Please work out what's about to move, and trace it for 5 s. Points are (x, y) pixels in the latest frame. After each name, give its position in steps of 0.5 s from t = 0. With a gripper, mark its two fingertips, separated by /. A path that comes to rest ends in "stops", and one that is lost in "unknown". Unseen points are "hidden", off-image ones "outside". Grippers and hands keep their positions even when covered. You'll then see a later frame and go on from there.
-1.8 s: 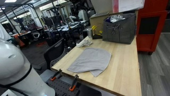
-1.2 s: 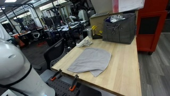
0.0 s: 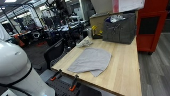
gripper: (71, 22)/(66, 24) (75, 28)/(69, 29) (80, 36)/(75, 37) (79, 36)/(74, 37) (80, 39)/(75, 39) (83, 44)/(79, 43) (85, 45)/(82, 44) (87, 47)/(84, 46) (88, 48)/(85, 47) (88, 48)/(87, 48) (86, 47)/(86, 47)

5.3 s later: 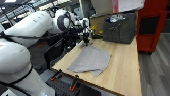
grey towel: (91, 60) (91, 59) (91, 59) (91, 60) (91, 61) (92, 62) (92, 63) (92, 64) stops
gripper: (87, 46)/(86, 46) (86, 44)/(86, 44) (86, 43)/(86, 43) (86, 45)/(86, 45) (88, 49)/(88, 48) (90, 51)/(90, 51) (93, 56)/(93, 56) (94, 60)/(94, 60) (94, 65)/(94, 65) (93, 69)/(93, 68) (91, 63)/(91, 60)

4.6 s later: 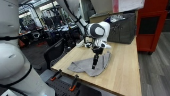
grey towel: (92, 65) (92, 65) (92, 65) (92, 65) (92, 65) (92, 65) (91, 64) (86, 59) (85, 58) stops
gripper: (93, 69)/(94, 67) (89, 61)/(89, 57) (79, 54)/(77, 51) (74, 58)/(72, 55) (74, 64)/(72, 61) (73, 64)/(73, 63) (73, 60)/(73, 60) (72, 51)/(72, 51) (72, 46)/(71, 45) (76, 45)/(72, 44) (75, 44)/(69, 44)

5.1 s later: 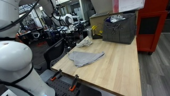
gripper: (74, 45)/(69, 45) (73, 46)/(68, 46) (73, 46)/(68, 46) (73, 46)/(69, 45) (72, 51)/(68, 50) (72, 52)/(68, 51) (71, 53)/(67, 52) (71, 53)/(67, 53) (71, 54)/(70, 54) (71, 53)/(70, 53) (75, 51)/(75, 51)

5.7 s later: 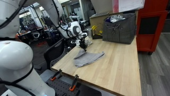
gripper: (86, 51)/(85, 51) (90, 52)/(90, 52) (95, 53)/(94, 53) (100, 52)/(99, 52) (101, 51)/(101, 51) (102, 51)/(100, 51) (93, 52)/(89, 52) (81, 55)/(79, 53) (84, 56)/(84, 55) (84, 59)/(84, 59) (82, 58)/(82, 58)

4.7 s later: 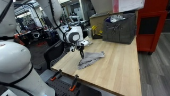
gripper: (83, 59)/(83, 59) (82, 58)/(82, 58) (86, 61)/(86, 61) (87, 64)/(87, 64) (85, 63)/(85, 63) (77, 60)/(77, 60) (76, 62)/(76, 60) (77, 64)/(77, 59) (80, 65)/(79, 62) (81, 66)/(80, 65) (81, 65)/(81, 65)

